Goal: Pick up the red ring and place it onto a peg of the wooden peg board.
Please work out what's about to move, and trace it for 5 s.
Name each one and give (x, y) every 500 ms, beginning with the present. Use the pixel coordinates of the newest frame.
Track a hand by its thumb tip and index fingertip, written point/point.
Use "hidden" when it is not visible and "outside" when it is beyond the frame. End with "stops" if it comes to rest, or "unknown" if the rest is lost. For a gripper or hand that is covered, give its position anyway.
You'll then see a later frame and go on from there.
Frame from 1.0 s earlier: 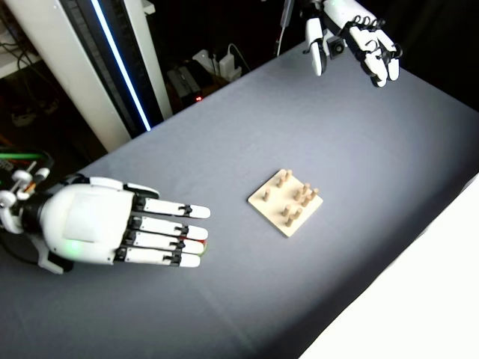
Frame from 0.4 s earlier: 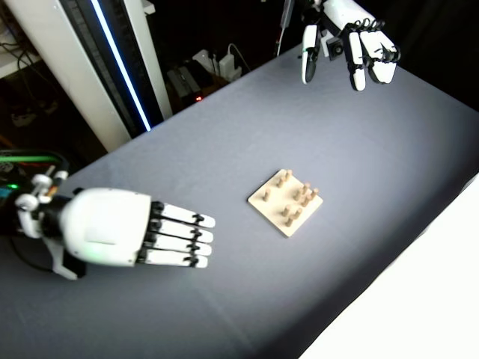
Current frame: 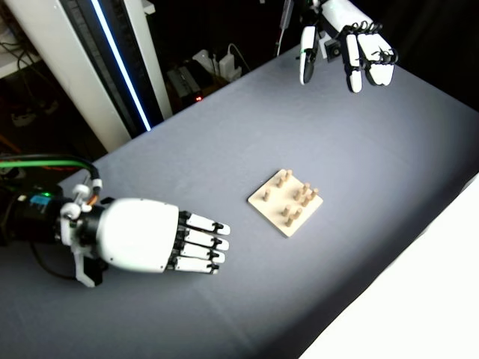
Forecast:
left robot hand: (184, 232)/(228, 231) (186, 235)/(217, 237) (195, 230)/(217, 232) (233, 198)/(253, 194) (259, 187)/(278, 181) (263, 185)/(284, 178) (263, 181)/(290, 173) (260, 174)/(299, 163) (246, 177)/(284, 172) (230, 187)/(264, 186) (240, 185)/(269, 183)

